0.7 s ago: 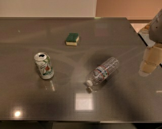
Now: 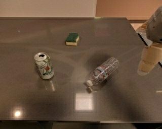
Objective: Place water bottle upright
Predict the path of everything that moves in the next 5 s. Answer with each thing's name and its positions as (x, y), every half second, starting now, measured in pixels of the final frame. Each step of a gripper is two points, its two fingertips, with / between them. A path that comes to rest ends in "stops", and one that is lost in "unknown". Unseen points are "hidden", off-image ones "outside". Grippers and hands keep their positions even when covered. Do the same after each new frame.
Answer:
clear plastic water bottle: (103, 72) (103, 72) (103, 72) (103, 72) (103, 72) (103, 72) (103, 72) (103, 72) (103, 71) (103, 70) (104, 66)
robot gripper: (136, 31)/(141, 74) (125, 32)/(136, 74) (113, 35)/(130, 75) (102, 40)/(124, 78) (93, 46)/(119, 81) (90, 51)/(118, 83) (88, 56)/(118, 85) (87, 61)/(115, 85) (91, 65)/(111, 83) (94, 66)/(107, 79) (95, 62)/(106, 74)

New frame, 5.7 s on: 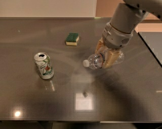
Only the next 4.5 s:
clear plastic water bottle: (104, 60) (103, 56) (102, 53) (103, 52) (103, 50) (104, 52) (105, 54) (105, 56) stops
robot gripper: (96, 55)/(104, 67) (97, 49)/(101, 62) (98, 46)/(100, 60) (100, 45)/(100, 58) (102, 43)/(100, 56) (104, 46)/(101, 57) (105, 48)/(103, 59) (106, 50)/(103, 60) (105, 51)/(102, 61) (105, 51)/(102, 61)

